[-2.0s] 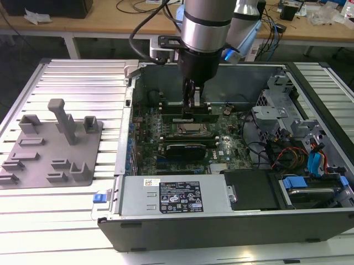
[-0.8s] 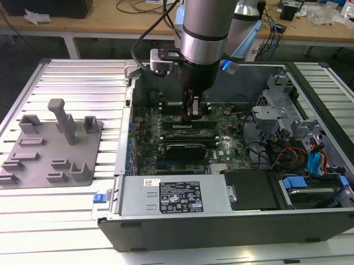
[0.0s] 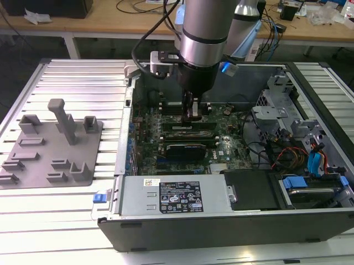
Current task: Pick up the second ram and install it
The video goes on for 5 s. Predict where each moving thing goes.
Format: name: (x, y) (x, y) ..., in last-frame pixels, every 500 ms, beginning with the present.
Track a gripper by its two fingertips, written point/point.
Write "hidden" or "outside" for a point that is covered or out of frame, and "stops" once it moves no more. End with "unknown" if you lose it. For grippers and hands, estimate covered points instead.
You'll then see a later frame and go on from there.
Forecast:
green RAM stick: (189, 126) (189, 127) (189, 129) (189, 129) (189, 131) (189, 132) (190, 133) stops
gripper: (184, 132)/(184, 132) (184, 133)/(184, 133) (183, 134)/(183, 134) (183, 134)/(183, 134) (183, 135)/(183, 135) (183, 136)/(183, 136) (185, 137)/(185, 137) stops

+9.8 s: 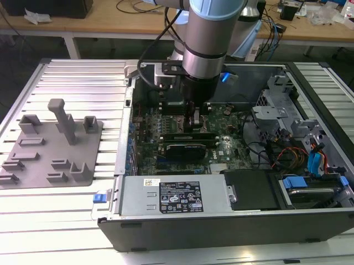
gripper: (186, 136)/(187, 138) (191, 136)/(191, 138) (190, 136)/(190, 136) (190, 135)/(190, 135) (190, 135)/(190, 135) (190, 136)/(190, 136) (190, 136)/(190, 136) (200, 135)/(200, 135) (207, 135)/(207, 135) (212, 135)/(212, 135) (211, 138)/(211, 138)

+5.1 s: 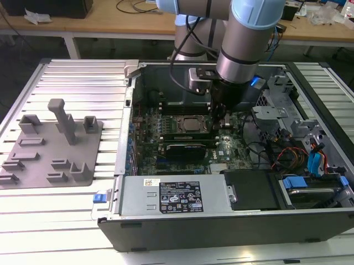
gripper: (211, 138)/(211, 138) (211, 139)/(211, 139) (211, 140)/(211, 140) (212, 136)/(212, 136) (210, 136)/(210, 136) (197, 136)/(197, 136) (189, 136)/(189, 136) (179, 137)/(179, 137) (175, 137)/(175, 137) stops

